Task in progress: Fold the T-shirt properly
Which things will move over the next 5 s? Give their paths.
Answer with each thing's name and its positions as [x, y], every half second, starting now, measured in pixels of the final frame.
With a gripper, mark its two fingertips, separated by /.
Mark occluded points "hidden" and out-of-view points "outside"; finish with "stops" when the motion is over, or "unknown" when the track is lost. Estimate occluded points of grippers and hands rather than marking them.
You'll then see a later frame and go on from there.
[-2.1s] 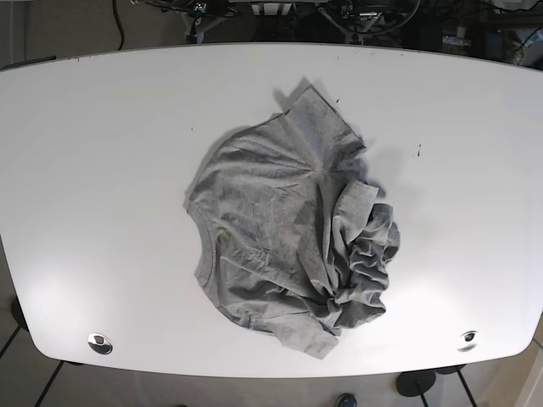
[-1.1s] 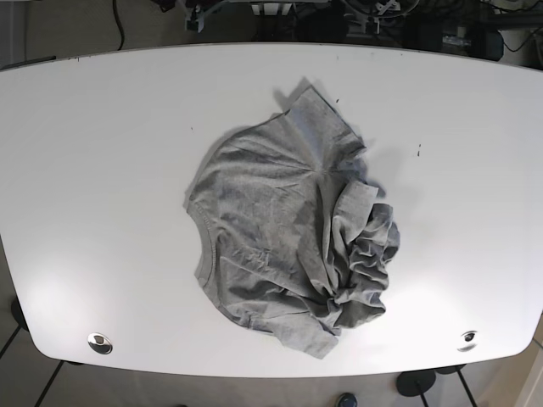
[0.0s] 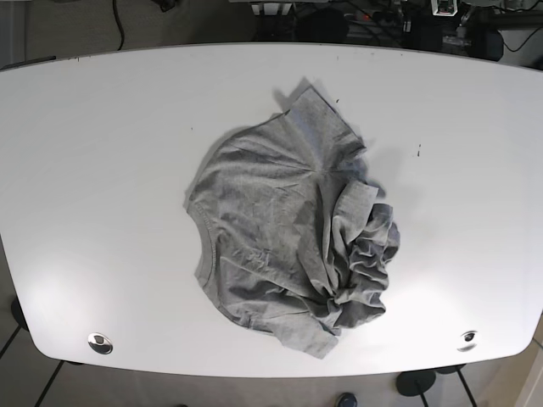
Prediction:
grey T-shirt: [293, 227] [293, 227] [293, 227] [285, 224] [273, 218] [261, 212] [217, 252] [199, 252] [203, 245] [244, 306] [276, 399]
robot's left gripper: [456, 27]/[412, 26] [477, 106]/[423, 111] [478, 124]/[425, 131] [480, 137]/[427, 145] [470, 187]/[418, 197] [437, 194]/[389, 197] [406, 210]/[358, 204] [336, 224]/[292, 205] [309, 224]/[305, 222] [411, 291]/[409, 291] outside
robot's right gripper: [175, 8]/[168, 8] [179, 118]/[158, 117] [208, 206]/[173, 196] [213, 209]/[192, 198] [201, 193]/[200, 192] [143, 220]/[142, 220] [89, 341]/[87, 341] [100, 357]/[98, 358] [102, 346]/[100, 346] [87, 398]/[85, 397] outside

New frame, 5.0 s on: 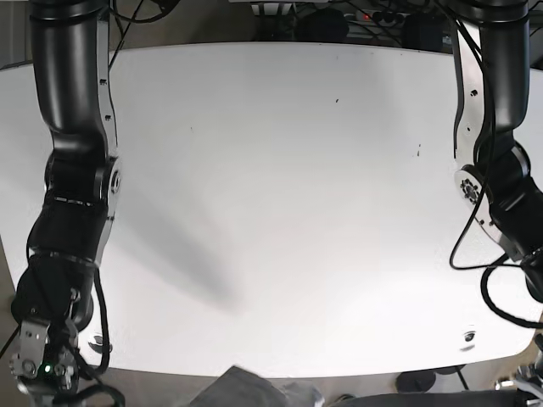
grey T-shirt: [276, 399] [299, 226] [311, 179] [316, 173] [317, 171] [317, 171] [319, 170] [323, 162] [327, 155] stops
robot's left gripper: outside [479, 204]/[477, 204] [504, 142]/[502, 142] [505, 139]/[503, 139] [507, 149]/[505, 149] [509, 144]/[507, 144] [509, 144]/[507, 144] [518, 134]/[494, 131] [525, 137]/[498, 134] [503, 133]/[503, 133] [509, 131]/[491, 128]
robot's right gripper: outside [143, 251]/[141, 250] [147, 152]/[145, 152] [184, 212]/[139, 202] [220, 253]/[180, 257] [255, 243]/[222, 247] [243, 245]/[241, 245] [228, 209]/[226, 210] [225, 210]/[223, 210] [225, 220]/[223, 221] [225, 215]/[222, 216]

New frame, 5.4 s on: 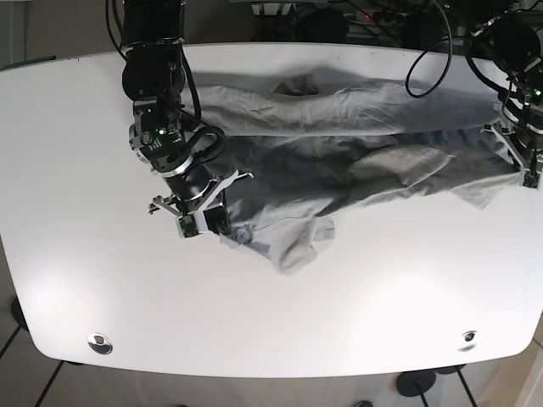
grey T-shirt: [331, 155] [329, 260] [327, 365] [320, 251] [320, 191] [319, 183] [319, 183] [319, 183] [319, 183] [321, 179] [318, 292]
robot's left gripper: [524, 174]/[522, 174] [493, 319]/[492, 318] outside [508, 187]/[507, 186] [512, 105]/[511, 105] [530, 151]/[500, 145] [529, 195]/[499, 192] [536, 237]/[500, 253] [490, 229]/[459, 234] [484, 219]/[483, 219] [504, 364]/[502, 364]
robot's right gripper: [223, 233]/[221, 233] [190, 341]/[188, 342] outside [159, 201]/[157, 201] [172, 114]/[170, 114] [185, 165]/[144, 166] [180, 225]/[144, 223] [190, 223]/[177, 223] [186, 223]/[184, 223] [190, 223]/[188, 223] [150, 351]/[147, 351]

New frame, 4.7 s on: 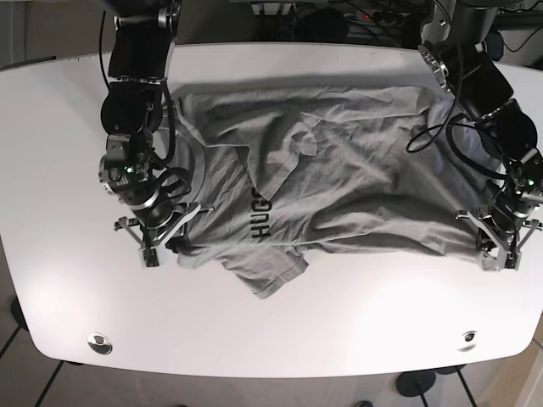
grey T-shirt: [322, 176] [316, 369] [326, 285] [318, 186] [319, 164] [317, 155] [316, 146] [314, 141] stops
robot's left gripper: [488, 255]/[486, 254] outside [518, 249]/[517, 249] [510, 146]/[508, 146] [533, 115]/[499, 112] [524, 108]/[503, 106] [519, 98]/[518, 98] [532, 81]/[506, 80] [522, 180]/[492, 175] [501, 229]/[473, 227] [513, 218]/[479, 224]
robot's right gripper: [182, 249]/[180, 249] outside [152, 261]/[150, 262] [160, 132]/[158, 133] [179, 84]/[151, 85] [192, 99]/[165, 102] [183, 89]/[180, 89] [177, 67]/[143, 69] [168, 156]/[132, 160] [192, 223]/[158, 228] [205, 220]/[204, 220]

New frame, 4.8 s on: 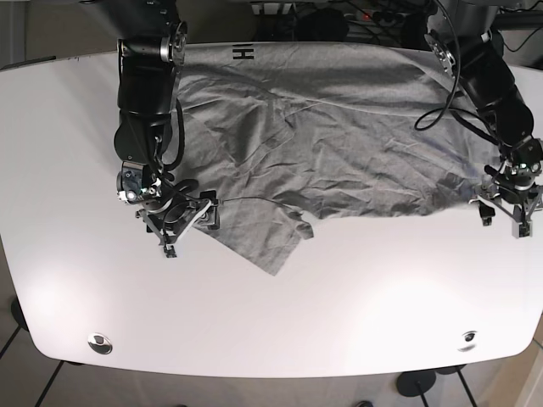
grey T-shirt: [312, 139] [314, 139] [321, 152] [321, 131] [319, 120] [321, 119] [324, 117] [325, 111] [327, 104] [318, 120] [305, 143]
robot's left gripper: [517, 228]/[490, 231] [499, 213]/[466, 218] [485, 234]/[483, 234] [504, 179]/[503, 179] [500, 135]/[499, 135] [501, 138]/[499, 138] [512, 171]/[511, 171] [511, 128]/[510, 128] [538, 142]/[509, 140] [513, 100]/[496, 98] [490, 157]/[473, 156]
robot's right gripper: [215, 223]/[185, 225] [204, 220]/[203, 220] [194, 243]/[192, 243] [174, 187]/[172, 188] [207, 148]/[176, 155] [228, 169]/[220, 171] [206, 187]/[204, 187] [203, 122]/[201, 122] [227, 134]/[192, 147] [224, 127]/[221, 128] [181, 157]/[179, 157]

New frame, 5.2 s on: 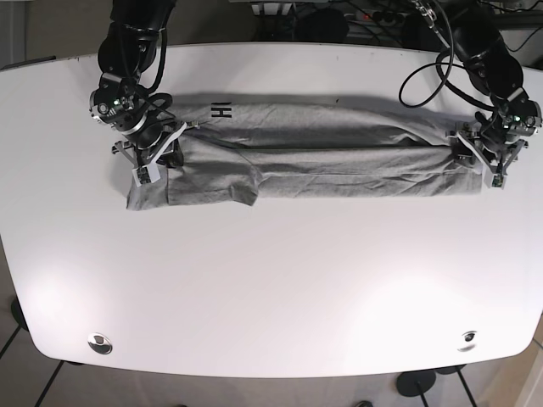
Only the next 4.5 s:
grey T-shirt: [300, 153] [299, 153] [298, 153] [290, 153] [273, 153] [255, 153] [252, 153] [251, 154] [248, 163] [268, 168]
robot's left gripper: [485, 164]/[463, 161] [502, 151]/[474, 156] [482, 163]/[459, 167] [419, 167]/[416, 166] [319, 160]/[316, 158] [279, 181]/[253, 160] [368, 182]/[362, 179] [379, 156]/[378, 155] [378, 155]/[378, 155] [329, 156]/[329, 156]
robot's right gripper: [174, 164]/[171, 165] [174, 163]/[171, 164] [175, 163]/[172, 164] [175, 163]/[172, 164] [175, 163]/[172, 164] [175, 164]/[172, 164] [177, 186]/[142, 188] [155, 162]/[125, 150] [171, 158]/[168, 158] [240, 190]/[236, 191]

